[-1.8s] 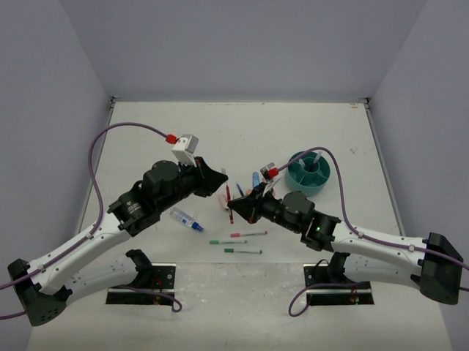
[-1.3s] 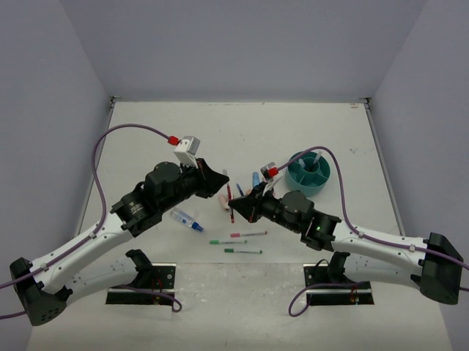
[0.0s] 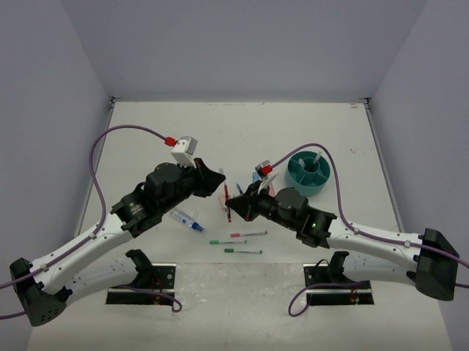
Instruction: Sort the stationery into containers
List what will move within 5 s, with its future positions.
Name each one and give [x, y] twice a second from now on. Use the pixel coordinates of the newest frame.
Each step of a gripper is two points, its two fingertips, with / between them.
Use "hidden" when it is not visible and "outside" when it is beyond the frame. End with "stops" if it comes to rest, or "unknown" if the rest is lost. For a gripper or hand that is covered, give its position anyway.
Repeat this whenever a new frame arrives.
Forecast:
red pen: [227, 203] [226, 202] [226, 199] [224, 191] [224, 183] [222, 181] [221, 186] [225, 186] [228, 187] stops
clear cap of red pen: [221, 174] [221, 173] [221, 173] [221, 169] [221, 163] [216, 159] [217, 163] [222, 162] [225, 165] [227, 166] [228, 168]
robot's left gripper: [222, 176]/[223, 176] [221, 175]/[223, 175] [221, 175]/[223, 175] [222, 172]/[224, 172] [222, 166]/[224, 167] [223, 172]/[224, 172] [225, 178]/[225, 178] [220, 167]/[233, 191] [210, 148]/[224, 173] [225, 151]/[233, 163] [234, 160]/[235, 161]
robot's right gripper: [227, 201]/[227, 201] [226, 202]/[226, 202] [225, 198]/[226, 198] [225, 190]/[225, 190] [224, 183]/[225, 183] [222, 180]/[222, 180] [216, 191]/[217, 189] [219, 191]/[219, 190] [222, 193]/[223, 192] stops

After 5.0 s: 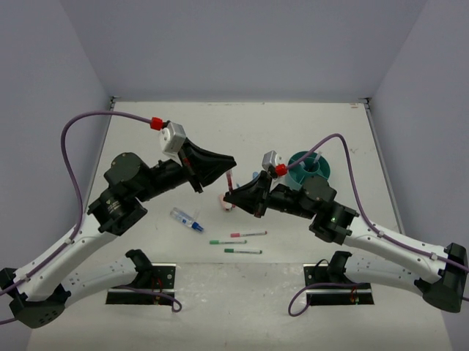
red pen: [230, 189] [230, 189] [229, 189] [227, 189] [225, 189] [227, 188] [228, 187] [231, 188] [249, 173] [269, 157] [314, 145]
clear cap of red pen: [228, 168] [227, 168] [226, 168] [224, 169] [223, 169] [224, 167] [226, 165] [228, 166] [250, 154] [274, 140] [319, 130]
robot's left gripper: [234, 160]/[235, 161] [234, 162]/[235, 163] [232, 157]/[232, 158] [224, 153]/[225, 154] [227, 162]/[231, 165] [227, 162]/[233, 167] [226, 160]/[229, 163] [232, 166]/[233, 167] [230, 171]/[230, 172] [198, 161]/[221, 168] [174, 175]/[201, 181]
robot's right gripper: [225, 196]/[225, 195] [227, 195]/[227, 195] [223, 191]/[224, 191] [220, 189]/[220, 188] [221, 194]/[222, 194] [221, 193]/[221, 192] [222, 191]/[223, 191] [226, 192]/[226, 191] [222, 177]/[222, 177] [255, 162]/[255, 161] [316, 146]/[317, 146]

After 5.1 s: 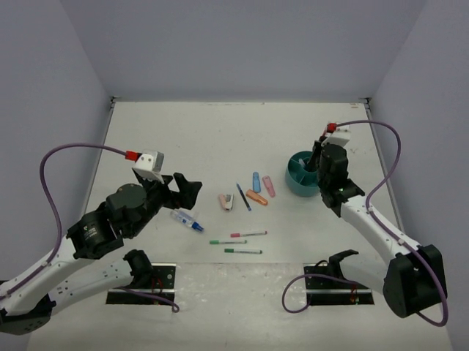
red pen: [320, 144] [319, 148] [315, 156] [309, 164] [310, 164] [310, 165] [310, 165] [310, 165] hidden hidden [310, 165]
clear cap of red pen: [326, 129] [325, 134] [321, 145] [312, 154] stops
blue pen: [243, 197] [243, 197] [243, 197] [243, 197] [243, 197] [243, 197] [243, 197] [243, 197] [247, 175] [257, 180] [264, 183]
robot's left gripper: [174, 177]/[200, 183] [167, 186]/[194, 193] [168, 186]/[194, 193] [167, 187]/[194, 191] [151, 181]/[178, 173] [149, 186]/[176, 181] [152, 187]/[179, 182] [158, 188]/[184, 185] [175, 199]/[199, 200] [191, 210]/[198, 211] [198, 208]/[199, 208]
robot's right gripper: [316, 146]/[317, 146] [313, 155]/[314, 155] [311, 158]/[316, 159] [306, 155]/[315, 156] [252, 185]/[262, 182] [243, 196]/[247, 194] [243, 196]/[247, 195] [243, 197]/[244, 196] [248, 172]/[249, 172] [265, 185]/[265, 184] [263, 183]/[264, 182]

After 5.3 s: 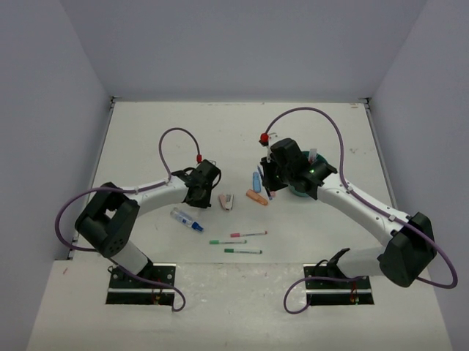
blue pen: [265, 183] [254, 186] [243, 189] [224, 204] [222, 203] [222, 200] stops
clear cap of blue pen: [201, 209] [210, 189] [218, 168] [214, 171] stops
robot's left gripper: [202, 205]/[203, 205] [214, 188]/[215, 188] [217, 159]/[218, 159] [210, 160]/[211, 161] stops
robot's right gripper: [265, 183]/[265, 183] [263, 184]/[264, 183] [242, 191]/[243, 190] [223, 207]/[223, 206] [221, 201]/[222, 200] stops

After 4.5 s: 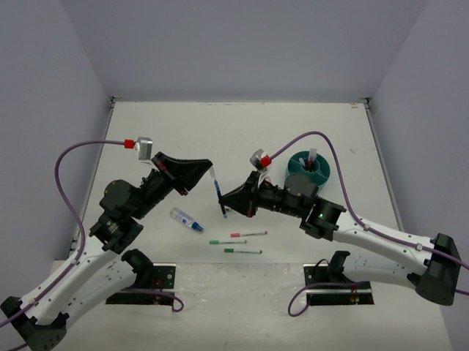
blue pen: [221, 199] [221, 198] [219, 199] [218, 200] [219, 198] [219, 197] [217, 196] [219, 196] [242, 195] [267, 193] [273, 194]
clear cap of blue pen: [213, 172] [213, 172] [211, 171] [210, 170] [210, 170] [210, 170] [210, 170] [209, 171] [208, 180] [207, 193] [205, 199]
robot's left gripper: [209, 160]/[210, 161] [210, 161]/[211, 161] [208, 160]/[209, 160] [206, 158]/[207, 159] [206, 158]/[207, 159] [206, 158]/[207, 159] [206, 158]/[207, 158] [206, 159]/[206, 160] [210, 155]/[211, 155] [208, 186]/[209, 187] [206, 195]/[207, 196]
robot's right gripper: [220, 199]/[220, 198] [220, 198]/[220, 197] [219, 197]/[220, 196] [217, 201]/[217, 201] [218, 198]/[219, 197] [218, 196]/[219, 196] [217, 195]/[217, 194] [217, 196]/[218, 195] [240, 199]/[241, 199] [268, 193]/[269, 192] [275, 194]/[275, 193]

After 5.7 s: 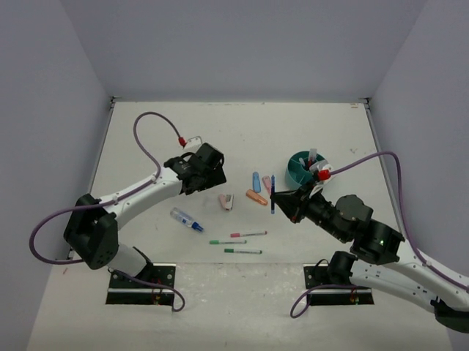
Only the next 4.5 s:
robot's left gripper: [196, 187]/[218, 179] [198, 204]/[208, 192] [200, 208]/[209, 197] [200, 207]/[209, 196] [201, 203]/[207, 197] [209, 188]/[218, 188] [200, 203]/[208, 206] [189, 199]/[209, 205] [188, 193]/[208, 177] [195, 207]/[206, 191]

